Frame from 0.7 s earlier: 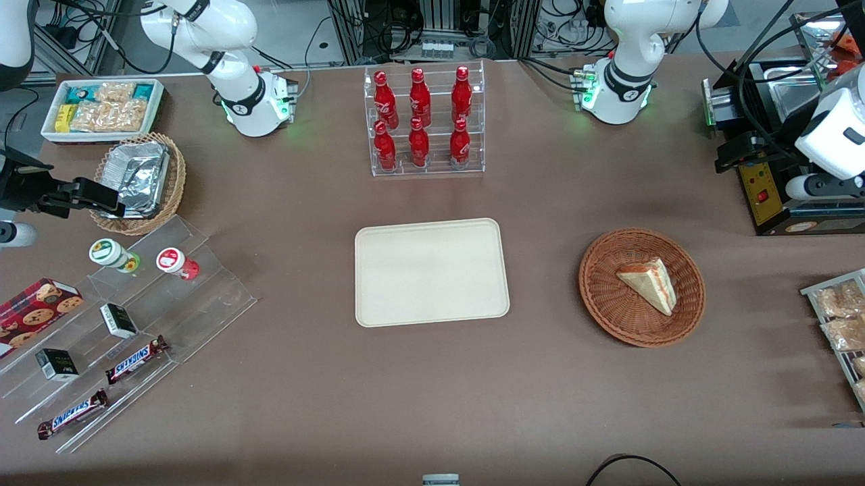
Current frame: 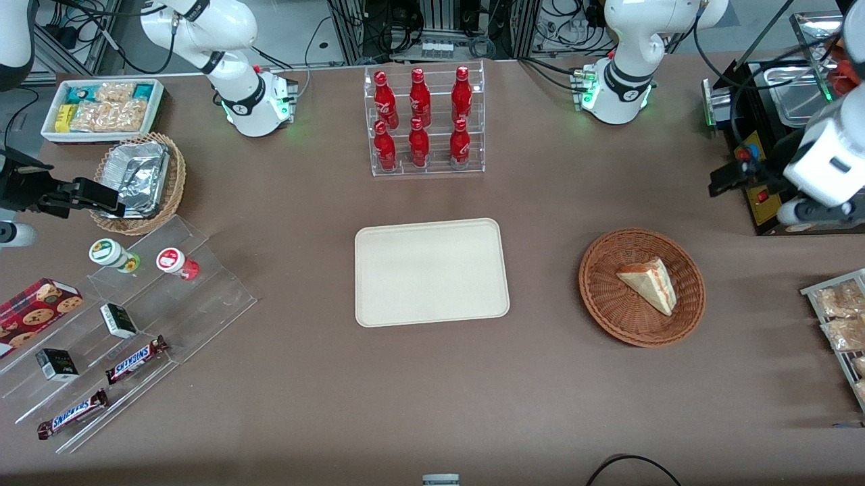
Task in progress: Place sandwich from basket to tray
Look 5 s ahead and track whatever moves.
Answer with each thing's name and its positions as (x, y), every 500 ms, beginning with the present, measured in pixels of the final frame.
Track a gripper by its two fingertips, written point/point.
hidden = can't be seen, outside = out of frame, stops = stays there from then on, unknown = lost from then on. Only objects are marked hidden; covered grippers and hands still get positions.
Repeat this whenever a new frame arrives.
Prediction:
triangular sandwich: (650, 283) (650, 283) (650, 283) (650, 283) (650, 283) (650, 283) (651, 284) (644, 287) (575, 291) (492, 288) (446, 277)
gripper: (711, 194)/(764, 191) (683, 243)/(729, 240) (670, 269)/(710, 258) (662, 281)/(693, 260) (652, 281)/(677, 257) (647, 286)/(669, 261) (640, 287)/(656, 267) (645, 280)/(653, 273) (575, 276)/(582, 274) (483, 271)/(490, 270) (440, 261)/(447, 260)

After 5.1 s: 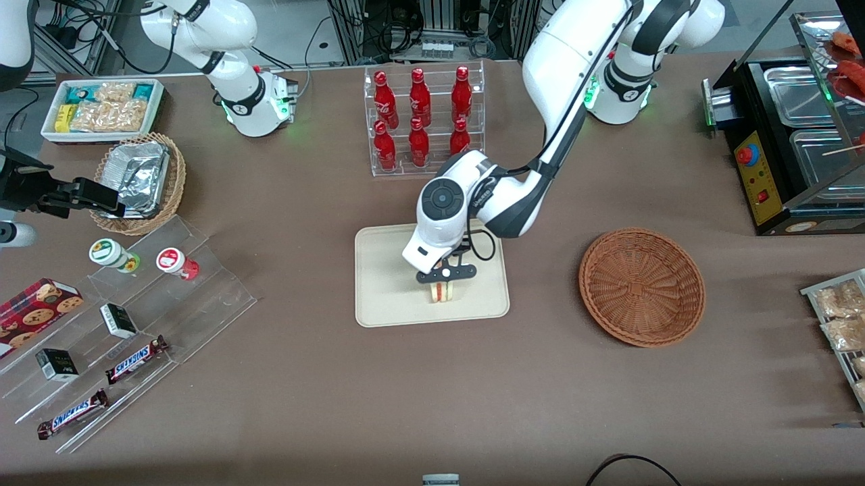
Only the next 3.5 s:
gripper: (437, 259)/(444, 258) (436, 258)/(442, 256) (421, 262)/(449, 256) (431, 258)/(470, 254) (503, 285)/(547, 282) (585, 280)/(632, 281) (638, 234)/(687, 237) (696, 189)/(749, 191)

